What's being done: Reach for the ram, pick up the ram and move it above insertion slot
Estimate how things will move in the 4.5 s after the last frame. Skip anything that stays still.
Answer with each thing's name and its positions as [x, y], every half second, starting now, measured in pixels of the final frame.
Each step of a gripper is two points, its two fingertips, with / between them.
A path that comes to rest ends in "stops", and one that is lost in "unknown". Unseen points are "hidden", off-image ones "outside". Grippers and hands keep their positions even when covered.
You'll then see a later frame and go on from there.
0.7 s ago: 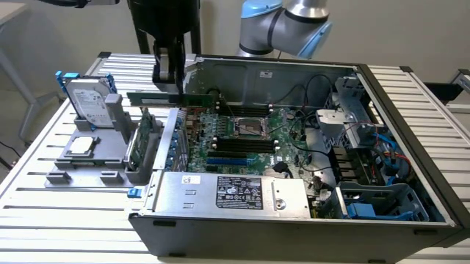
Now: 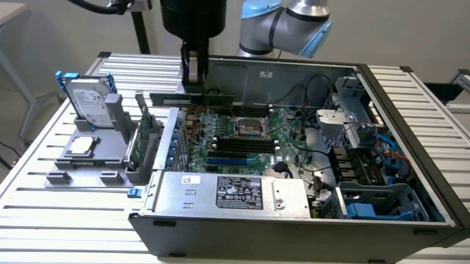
green RAM stick: [192, 100] [206, 100] [219, 101] [232, 102] [245, 102] [254, 102] [254, 101] [254, 99] stops
gripper: [199, 100]/[199, 102] [213, 101]/[214, 102] [227, 101]/[227, 103] [240, 102]/[240, 103] [251, 102]/[252, 104] [262, 103]/[263, 104] [267, 102]/[268, 103] [266, 97]/[267, 98] [263, 96]/[264, 98] [262, 96]/[262, 97]

